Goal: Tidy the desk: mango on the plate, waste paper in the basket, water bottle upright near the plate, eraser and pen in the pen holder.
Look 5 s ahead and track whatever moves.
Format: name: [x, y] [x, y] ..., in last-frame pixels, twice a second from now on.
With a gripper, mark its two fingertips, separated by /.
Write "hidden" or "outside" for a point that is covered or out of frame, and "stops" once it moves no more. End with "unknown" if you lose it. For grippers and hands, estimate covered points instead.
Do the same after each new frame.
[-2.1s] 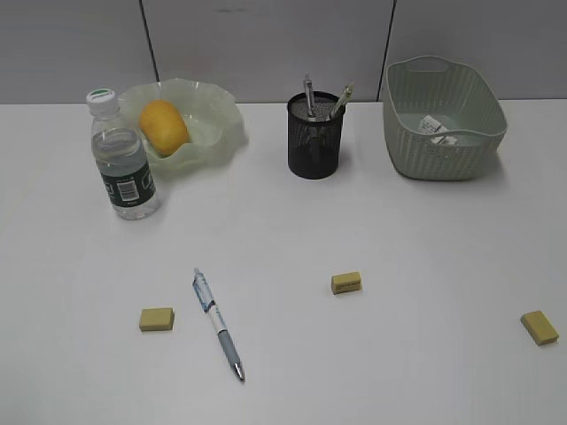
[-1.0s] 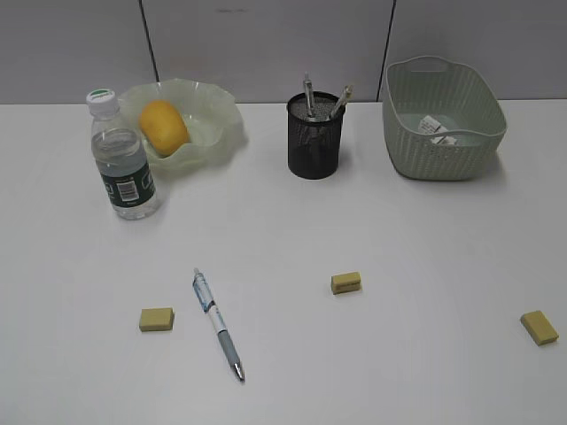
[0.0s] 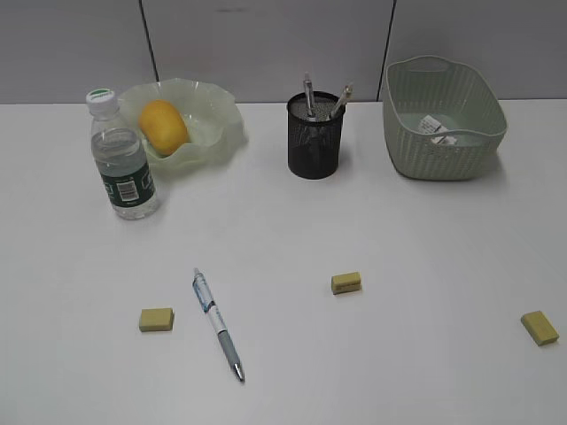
blue and white pen with grey grip: [219, 325] [219, 325] [219, 325] [219, 325] [219, 325] [219, 325] [219, 325] [219, 325] [220, 325] [222, 323] [208, 288]
robot's right gripper: outside [552, 149]/outside [330, 186]/[374, 179] [217, 236]/[258, 225] [193, 301]/[233, 285] [196, 309]/[233, 294] [196, 316]/[231, 299] [199, 317]/[231, 299] [209, 326]/[234, 311] [216, 323]/[225, 318] [203, 286]/[213, 281]

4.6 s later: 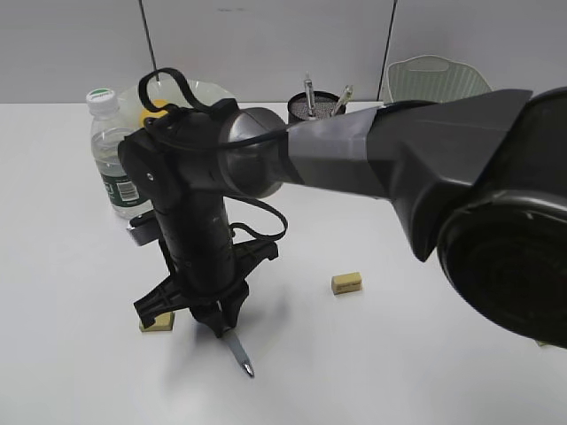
blue and white pen with grey grip: [222, 322] [207, 277] [233, 183] [266, 106] [293, 48] [312, 23] [319, 34] [317, 47] [313, 74] [308, 109] [306, 122]
robot's right gripper: [215, 323]/[224, 317] [203, 278]/[213, 273] [227, 190]/[237, 187] [273, 105]/[283, 103] [288, 34]/[297, 33] [314, 36]/[322, 35] [324, 45]/[332, 43] [318, 48]/[326, 47] [317, 72]/[324, 70] [308, 89]/[332, 85] [309, 97]/[342, 91]

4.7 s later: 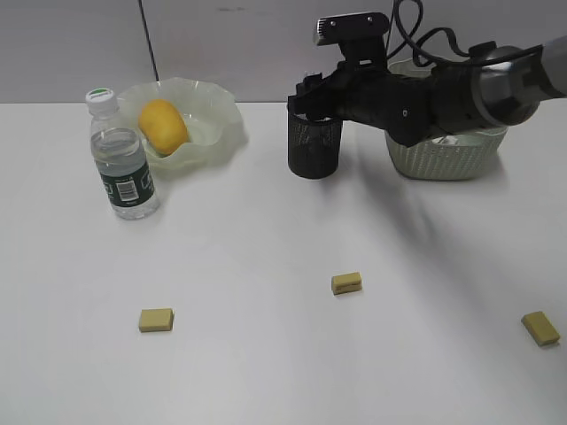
robot's right gripper: [305, 93]/[335, 88] [314, 83]/[348, 78] [329, 38]/[367, 30] [443, 29]/[481, 28] [561, 62]/outside outside outside outside stops

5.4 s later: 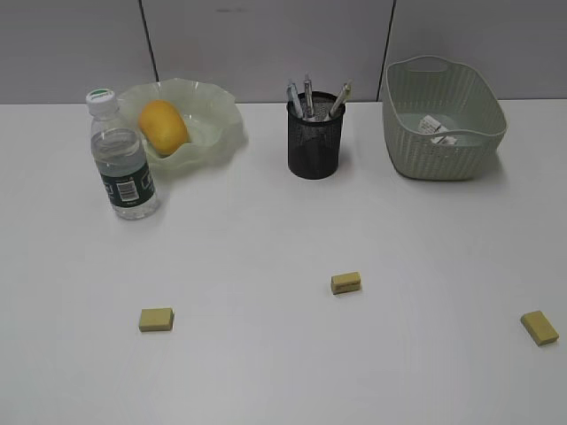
robot's left gripper: outside outside outside outside [83, 303]/[146, 294] [121, 304]/[176, 300] [137, 317]/[183, 314] [141, 325]/[172, 323] [151, 309]/[178, 310] [221, 147]/[246, 146] [288, 43]/[311, 43]

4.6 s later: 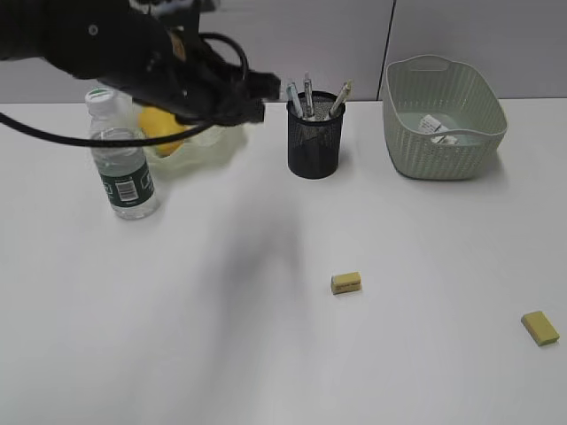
robot's left gripper: [237, 109]/[262, 107] [297, 44]/[319, 45] [313, 66]/[333, 69] [309, 74]/[328, 78] [304, 70]/[333, 76] [283, 49]/[314, 56] [232, 35]/[271, 33] [176, 29]/[218, 29] outside outside outside

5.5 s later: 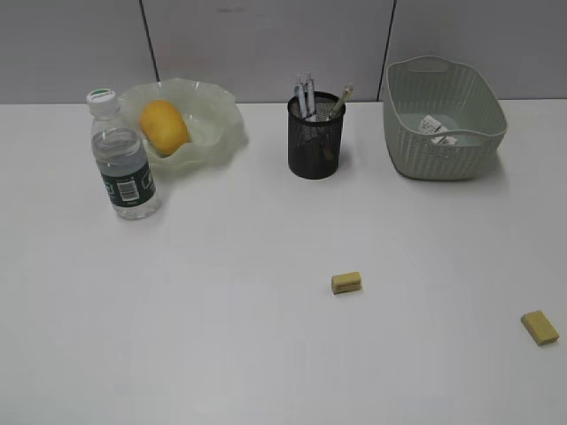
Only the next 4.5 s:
robot's right gripper: outside outside outside outside outside outside outside [519, 288]/[565, 282] [523, 320]/outside [517, 331]/[560, 323]

